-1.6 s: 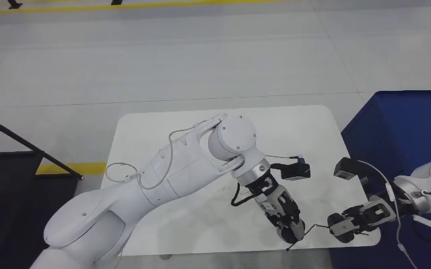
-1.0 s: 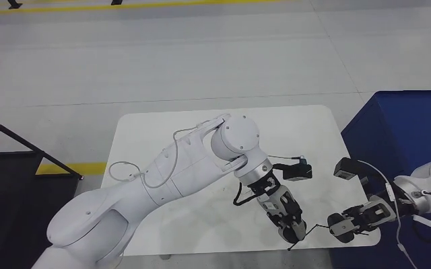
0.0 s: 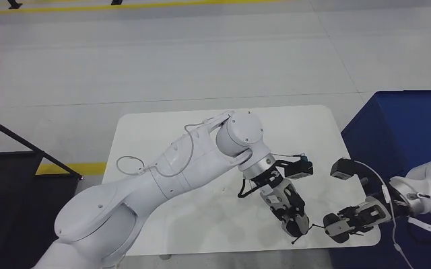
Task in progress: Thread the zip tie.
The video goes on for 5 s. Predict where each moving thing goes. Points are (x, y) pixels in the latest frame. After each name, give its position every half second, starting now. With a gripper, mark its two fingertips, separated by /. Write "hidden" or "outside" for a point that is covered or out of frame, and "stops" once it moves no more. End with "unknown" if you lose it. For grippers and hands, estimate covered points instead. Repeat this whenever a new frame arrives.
black zip tie: (304, 234) (304, 231) (305, 226) (303, 217) (320, 186) (324, 180) (324, 177) (338, 165) (344, 159) stops
black zip tie: (338, 230) (338, 231) (337, 230) (337, 225) (350, 201) (352, 196) (352, 194) (361, 185) (366, 178) stops
robot's left gripper: (308, 235)/(309, 235) (305, 232)/(305, 232) (288, 228)/(323, 229) (283, 217)/(317, 206) (282, 207)/(308, 178) (289, 202)/(305, 141) (286, 169)/(277, 99) (283, 146)/(272, 97) (270, 122)/(263, 119) (269, 120)/(264, 117) (240, 104)/(243, 129)
robot's right gripper: (327, 235)/(326, 235) (327, 233)/(327, 233) (325, 235)/(325, 235) (326, 229)/(325, 229) (338, 201)/(338, 201) (341, 199)/(341, 199) (343, 196)/(342, 196) (349, 189)/(349, 189) (356, 181)/(355, 181) stops

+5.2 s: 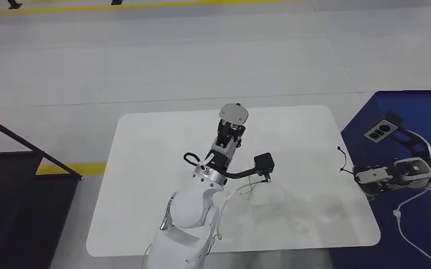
black zip tie: (344, 159) (344, 159) (344, 159) (344, 159) (344, 159) (345, 159) (353, 144) (367, 118) (348, 118) (328, 118) (330, 113)
black zip tie: (366, 178) (366, 178) (366, 178) (366, 178) (366, 178) (366, 178) (373, 169) (385, 155) (364, 151) (344, 150) (343, 143)
robot's left gripper: (238, 103)/(243, 128) (233, 98)/(239, 121) (192, 70)/(205, 103) (190, 69)/(204, 101) (220, 110)/(165, 65) (250, 124)/(225, 117) (247, 121)/(255, 139) (254, 116)/(264, 152) (268, 118)/(287, 178) (290, 115)/(317, 182) (296, 116)/(322, 160)
robot's right gripper: (356, 181)/(355, 181) (356, 181)/(355, 181) (356, 181)/(355, 181) (356, 181)/(355, 181) (356, 181)/(355, 181) (356, 181)/(355, 181) (392, 154)/(392, 155) (373, 148)/(372, 148) (359, 146)/(358, 147) (338, 146)/(338, 146) (335, 141)/(335, 141)

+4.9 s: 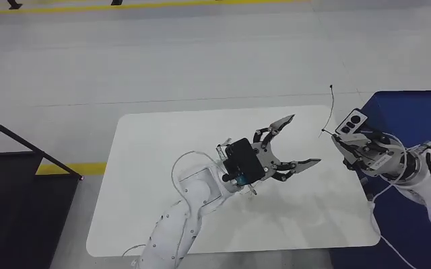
black zip tie: (330, 112) (330, 113) (332, 116) (341, 121) (332, 125) (331, 122) (343, 137) (311, 156) (290, 167) (234, 212) (236, 222)
black zip tie: (343, 143) (343, 144) (343, 145) (347, 143) (363, 133) (376, 128) (384, 131) (356, 152) (345, 164) (283, 207) (295, 212)
robot's left gripper: (292, 113)/(322, 165) (308, 119)/(327, 150) (318, 128)/(326, 141) (321, 134)/(321, 134) (316, 140)/(316, 141) (320, 158)/(321, 158) (286, 126)/(306, 170) (224, 93)/(263, 147) (163, 83)/(210, 115) stops
robot's right gripper: (337, 139)/(336, 140) (333, 144)/(333, 144) (336, 143)/(336, 143) (338, 143)/(337, 143) (358, 127)/(358, 128) (368, 122)/(367, 123) (379, 126)/(378, 127) (353, 142)/(352, 142) (333, 161)/(332, 161) (257, 212)/(257, 212) (292, 223)/(291, 223)

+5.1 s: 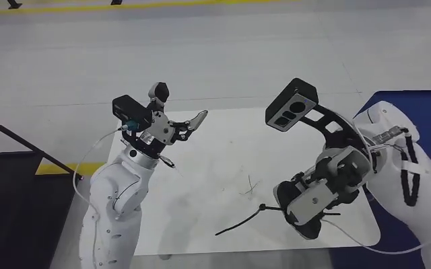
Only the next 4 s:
black zip tie: (240, 223) (232, 164) (240, 177) (244, 182) (247, 178) (251, 180) (244, 188) (240, 192) (240, 192)
black zip tie: (301, 211) (264, 149) (262, 162) (260, 167) (262, 163) (262, 165) (249, 173) (241, 178) (241, 178)
robot's right gripper: (292, 223)/(291, 223) (253, 152)/(252, 152) (248, 168)/(248, 168) (246, 163)/(246, 164) (253, 154)/(253, 154) (249, 166)/(249, 167) (246, 140)/(251, 173) (286, 100)/(271, 141) (285, 102)/(270, 142)

